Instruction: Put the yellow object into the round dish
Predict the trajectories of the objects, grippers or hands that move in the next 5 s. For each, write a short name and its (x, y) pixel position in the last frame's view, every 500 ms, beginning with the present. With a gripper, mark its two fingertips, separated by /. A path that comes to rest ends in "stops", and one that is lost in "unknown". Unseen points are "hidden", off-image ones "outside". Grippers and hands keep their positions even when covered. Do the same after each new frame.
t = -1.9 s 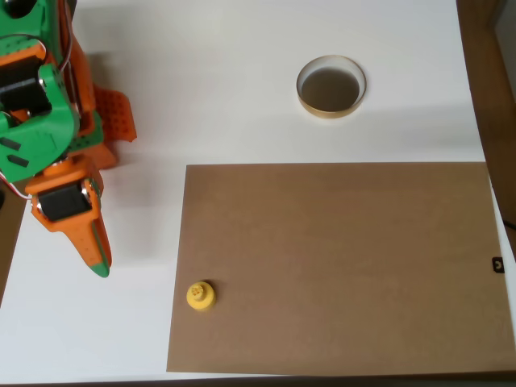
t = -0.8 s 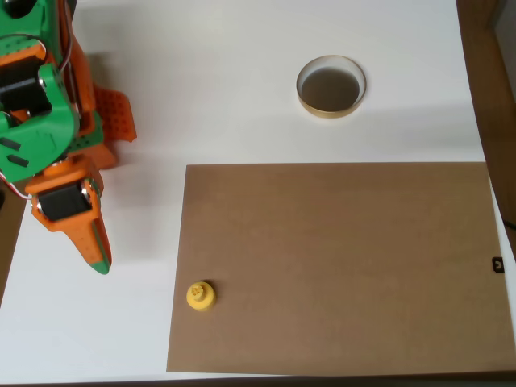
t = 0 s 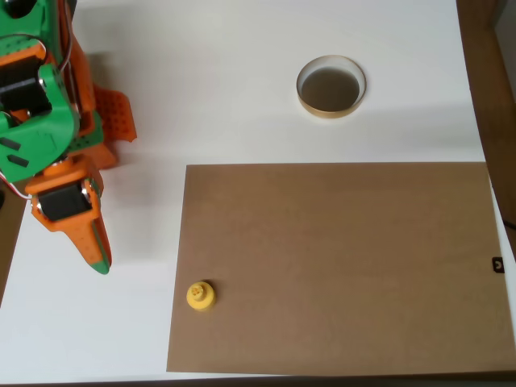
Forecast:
gripper: (108, 271)/(108, 271) (108, 271)/(108, 271) (108, 271)/(108, 271) (108, 271)/(108, 271) (108, 271)/(108, 271) (108, 271)/(108, 271) (108, 271)/(108, 271) (113, 274)/(112, 281) (111, 272)/(105, 286) (137, 270)/(139, 292) (161, 279)/(180, 312)

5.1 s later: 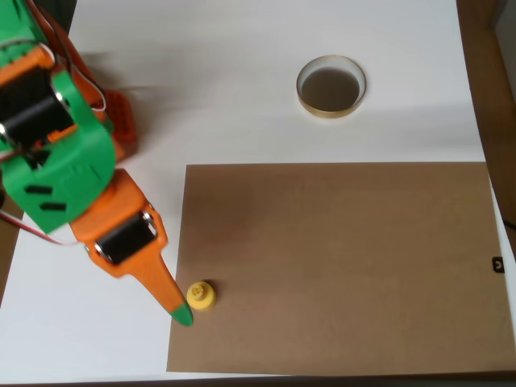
small yellow peg: (201, 296) (201, 296) (201, 296) (201, 296) hidden hidden hidden hidden (252, 212) (276, 150) (287, 94)
gripper: (166, 284)/(188, 319) (184, 282)/(214, 321) (186, 270)/(217, 307) (190, 274)/(219, 309) (191, 283)/(216, 312) (192, 290)/(203, 303) (194, 283)/(205, 296) (211, 257)/(224, 268) (245, 211)/(261, 218) (270, 151)/(287, 152) (279, 100)/(295, 97)

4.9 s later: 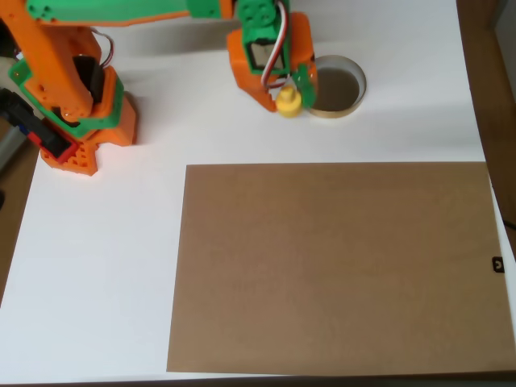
small yellow peg: (289, 102) (286, 70) (309, 72) (325, 75) (329, 73) (335, 77) stops
gripper: (279, 111)/(295, 108) (274, 79)/(288, 73) (301, 78)/(315, 72) (320, 89)/(333, 84) (320, 81)/(334, 76) (321, 79)/(355, 67) (308, 78)/(346, 62) (259, 90)/(298, 70) (228, 127)/(275, 112) (195, 206)/(235, 211) (156, 253)/(174, 270)

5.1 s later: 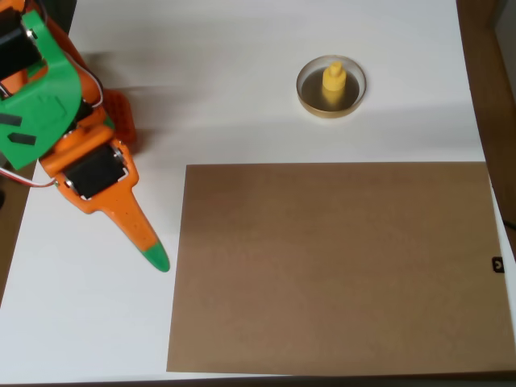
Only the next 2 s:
gripper: (151, 255)/(166, 272) (135, 262)/(141, 280) (142, 260)/(146, 277) (139, 263)/(141, 275) (130, 267)/(130, 267)

